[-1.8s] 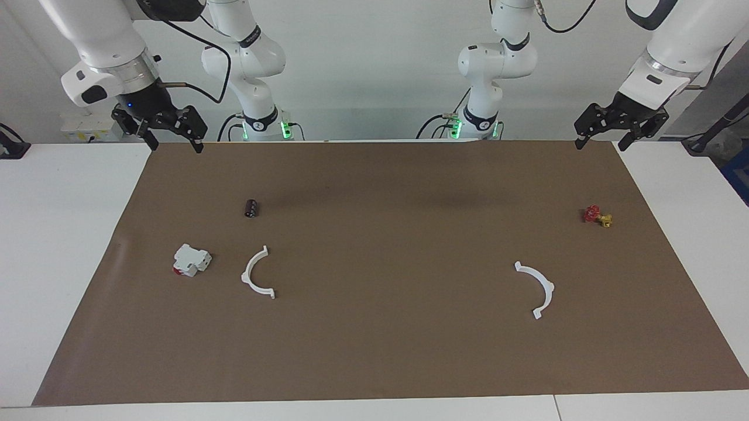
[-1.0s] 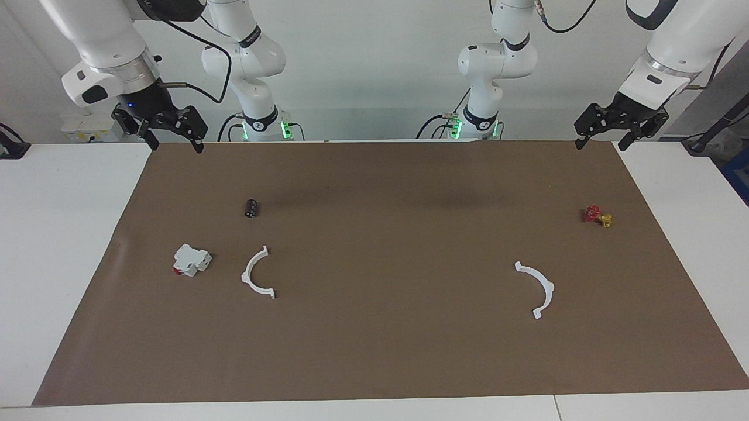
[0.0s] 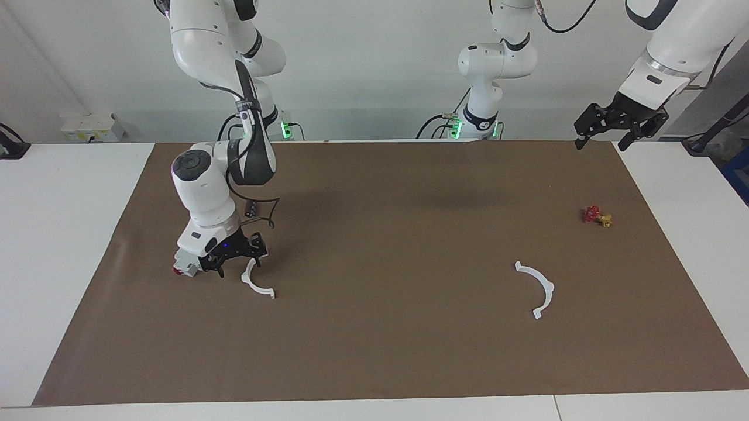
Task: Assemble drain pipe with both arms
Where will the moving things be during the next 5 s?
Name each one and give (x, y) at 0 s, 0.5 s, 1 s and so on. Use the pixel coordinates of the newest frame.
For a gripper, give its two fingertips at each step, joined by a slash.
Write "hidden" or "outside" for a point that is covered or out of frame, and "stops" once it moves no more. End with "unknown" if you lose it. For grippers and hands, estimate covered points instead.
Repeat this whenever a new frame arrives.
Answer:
white half-ring pipe clamp: (256, 272) (257, 272) (284, 257) (315, 242) (355, 235) (372, 238) (370, 242) stops
robot's left gripper: (581, 145)/(622, 146) (581, 145)/(622, 146) (581, 145)/(622, 146) (581, 145)/(622, 146) (581, 145)/(622, 146) (581, 145)/(622, 145) (580, 149)/(620, 150) (571, 176)/(610, 177) (559, 227)/(594, 227) (550, 264)/(581, 264) (545, 284)/(574, 284)
robot's right gripper: (227, 280)/(258, 270) (240, 285)/(253, 280) (244, 281)/(252, 279) (304, 249)/(312, 247) (354, 239)/(361, 237) (357, 248)/(363, 246) (356, 251)/(362, 249) (355, 252)/(362, 250) (342, 251)/(371, 246) (277, 226)/(314, 228) (188, 187)/(227, 191)

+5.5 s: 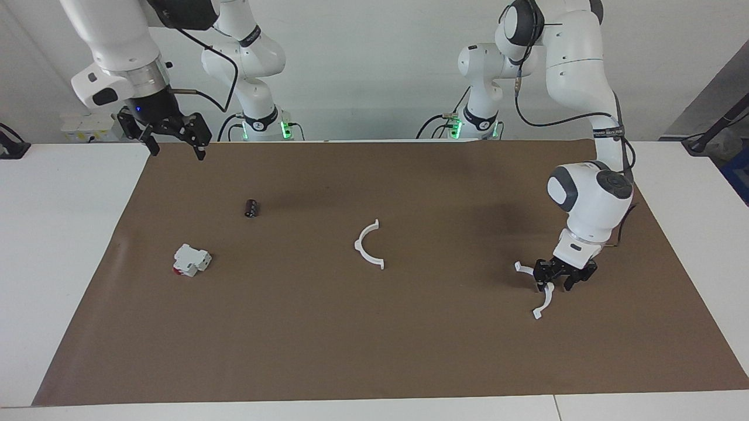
white half-ring pipe clamp: (537, 289) (532, 282) (519, 271) (471, 251) (429, 244) (404, 243) (401, 248) (397, 246) stops
robot's left gripper: (543, 289)/(568, 288) (545, 290)/(552, 290) (531, 269)/(538, 269) (478, 254)/(485, 254) (434, 246)/(441, 246) (410, 245)/(417, 245) (405, 250)/(412, 250) (400, 248)/(407, 248) stops

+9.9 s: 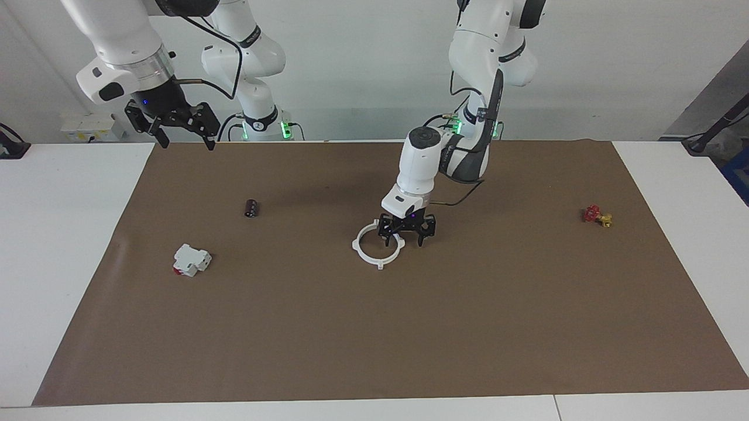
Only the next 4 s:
robot's left gripper: (388, 245)/(418, 245) (431, 243)/(464, 242) (509, 222)/(545, 222) (570, 181)/(611, 184) (591, 157)/(636, 161) (580, 151)/(623, 155) (573, 148)/(615, 150) (568, 146)/(609, 149) (567, 146)/(608, 149)

